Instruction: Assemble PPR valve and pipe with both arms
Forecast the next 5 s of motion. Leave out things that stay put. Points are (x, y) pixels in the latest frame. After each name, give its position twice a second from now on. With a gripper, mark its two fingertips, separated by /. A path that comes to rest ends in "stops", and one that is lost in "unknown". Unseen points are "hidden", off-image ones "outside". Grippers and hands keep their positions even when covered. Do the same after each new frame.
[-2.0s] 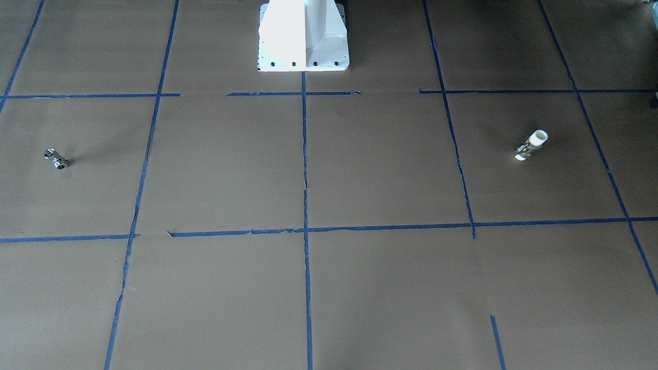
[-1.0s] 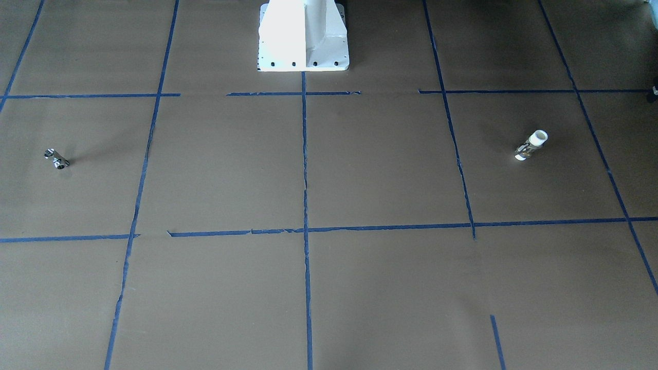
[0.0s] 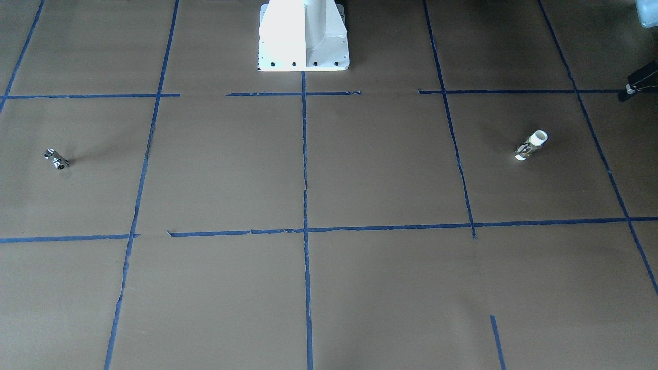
white PPR valve with metal body: (531, 145) (531, 145) (531, 145) (531, 145) (531, 145) (531, 145) (529, 144) (526, 143) (508, 142) (417, 140) (335, 140)
robot's left gripper: (652, 107)/(619, 100) (609, 115)/(574, 109) (588, 133)/(551, 128) (564, 139)/(528, 135) (563, 145)/(528, 141) (561, 146)/(527, 141) (553, 143)/(525, 139) (544, 142)/(530, 140) (533, 138)/(521, 136) (441, 128)/(428, 126) (343, 136)/(329, 135)

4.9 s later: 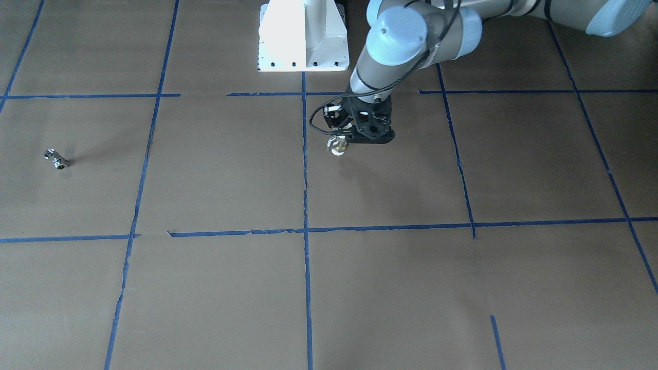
white PPR valve with metal body: (338, 139) (315, 152) (304, 155) stops
robot's left gripper: (352, 133)/(338, 133) (318, 147)/(304, 148) (311, 149)/(298, 150) (310, 148)/(297, 149) (310, 147)/(297, 147) (314, 147)/(293, 148) (315, 136)/(281, 135) (330, 119)/(295, 115) (342, 114)/(308, 111) stops
robot's right gripper: outside outside outside outside outside outside outside outside (34, 131)/outside (53, 139)/(12, 151) (64, 144)/(24, 156)

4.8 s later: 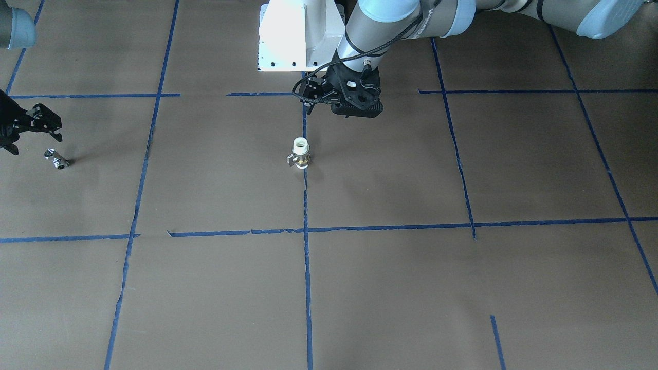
small chrome pipe fitting: (57, 158) (57, 158) (57, 158) (67, 157) (131, 146) (228, 130) (277, 123) (290, 125) (295, 129) (298, 134) (298, 134)
robot's left gripper: (343, 115)/(309, 111) (343, 115)/(309, 112) (344, 115)/(310, 112) (344, 115)/(310, 112) (350, 113)/(316, 109) (372, 112)/(339, 107) (382, 115)/(351, 111) (387, 114)/(355, 110) stops
robot's right gripper: (60, 140)/(19, 153) (68, 146)/(29, 159) (65, 152)/(39, 160) (62, 153)/(50, 157) (128, 146)/(116, 149) (243, 121)/(232, 123) (293, 117)/(281, 117) (298, 119)/(286, 117) (304, 125)/(293, 123) stops

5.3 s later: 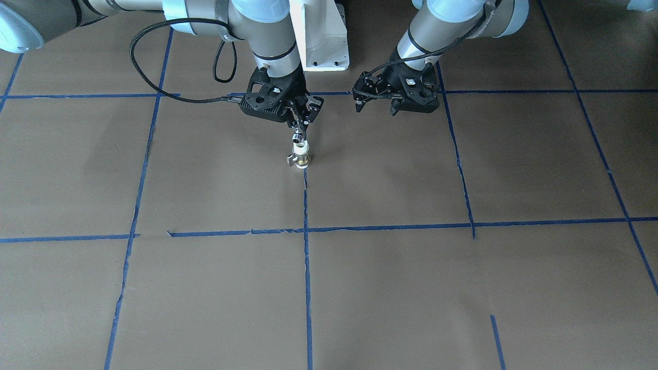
robot's left gripper: (390, 113)/(358, 110) (389, 113)/(358, 109) (389, 113)/(357, 109) (389, 113)/(357, 109) (389, 113)/(357, 109) (389, 113)/(357, 109) (392, 114)/(360, 111) (420, 119)/(387, 115) (477, 132)/(443, 126) (548, 140)/(508, 130) (627, 127)/(586, 115)
robot's right gripper: (305, 128)/(293, 125) (305, 128)/(293, 125) (305, 130)/(293, 127) (305, 131)/(293, 129) (304, 134)/(292, 131) (311, 134)/(285, 128) (312, 129)/(277, 122) (253, 109)/(216, 105) (156, 136)/(114, 133) (28, 146)/outside outside

